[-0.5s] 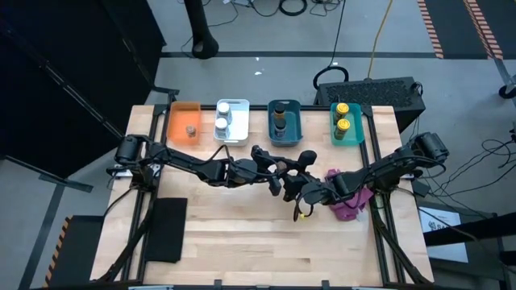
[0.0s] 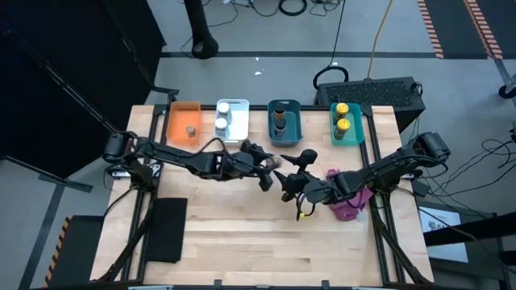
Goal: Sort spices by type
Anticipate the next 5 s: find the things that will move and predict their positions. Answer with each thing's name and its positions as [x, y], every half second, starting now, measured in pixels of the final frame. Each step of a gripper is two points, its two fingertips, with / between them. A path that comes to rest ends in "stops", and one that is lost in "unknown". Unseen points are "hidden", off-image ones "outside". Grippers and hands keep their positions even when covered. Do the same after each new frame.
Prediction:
small spice jar with silver lid: [273, 162] [244, 147] [214, 132] [196, 119] [195, 111] stops
robot's left gripper: [274, 155]/[279, 163] [242, 144]/[248, 151] [192, 115]/[200, 120] [183, 110]/[191, 111] [182, 107]/[190, 108] [189, 108]/[197, 109] [187, 109]/[199, 110] [191, 113]/[203, 117] [217, 157]/[218, 173] [204, 147]/[206, 163] [199, 145]/[203, 160]
robot's right gripper: [274, 170]/[281, 156] [276, 168]/[283, 154] [277, 170]/[284, 156] [276, 170]/[282, 156] [276, 170]/[283, 156] [276, 170]/[283, 156] [276, 169]/[283, 155] [274, 172]/[281, 158] [266, 184]/[269, 167] [279, 177]/[284, 160] [319, 161]/[325, 145]

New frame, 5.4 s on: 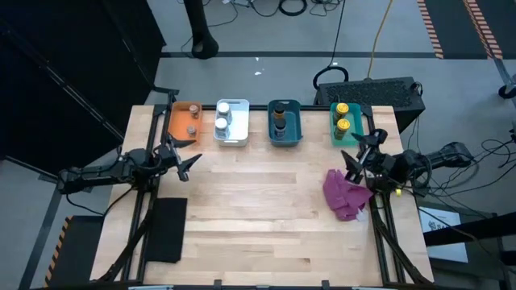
robot's right gripper: [342, 151]/[350, 135] [339, 159]/[345, 142] [327, 175]/[328, 161] [341, 191]/[339, 176] stops

